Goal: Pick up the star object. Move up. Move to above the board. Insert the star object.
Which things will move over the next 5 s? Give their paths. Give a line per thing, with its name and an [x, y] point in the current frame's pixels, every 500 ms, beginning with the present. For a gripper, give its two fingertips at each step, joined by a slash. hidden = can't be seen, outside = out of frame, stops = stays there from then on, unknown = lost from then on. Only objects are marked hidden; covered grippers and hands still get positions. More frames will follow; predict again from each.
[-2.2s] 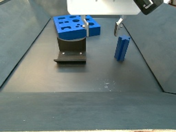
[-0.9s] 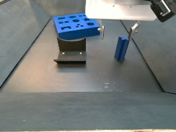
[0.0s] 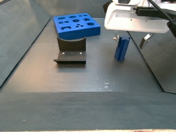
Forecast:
blue star peg: [122, 48] [127, 46] [127, 46] [128, 47] [128, 45] [127, 35] [125, 21] [124, 6] hidden hidden hidden
gripper: [118, 46]/[139, 48] [123, 49]/[132, 49] [124, 49]/[133, 50] [124, 50]/[133, 51] [124, 48]/[134, 48] [122, 35]/[132, 36] [120, 19]/[131, 20] [120, 3]/[131, 4] outside outside outside

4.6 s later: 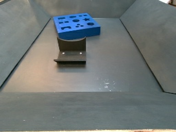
blue star peg: hidden hidden hidden hidden hidden hidden hidden hidden [82, 0] [85, 2] [86, 6]
gripper: outside outside outside outside outside outside outside outside outside [83, 1]/[90, 1] [85, 8]/[91, 8]

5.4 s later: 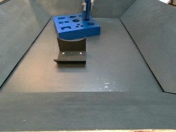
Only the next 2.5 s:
blue star peg: [87, 9] [86, 10] [86, 10] [87, 11] [88, 13] [88, 18]
gripper: [84, 10]/[90, 10] [84, 11]/[90, 11] [84, 11]/[90, 11] [86, 11]/[92, 11] [85, 12]/[91, 12] [85, 20]/[91, 19]

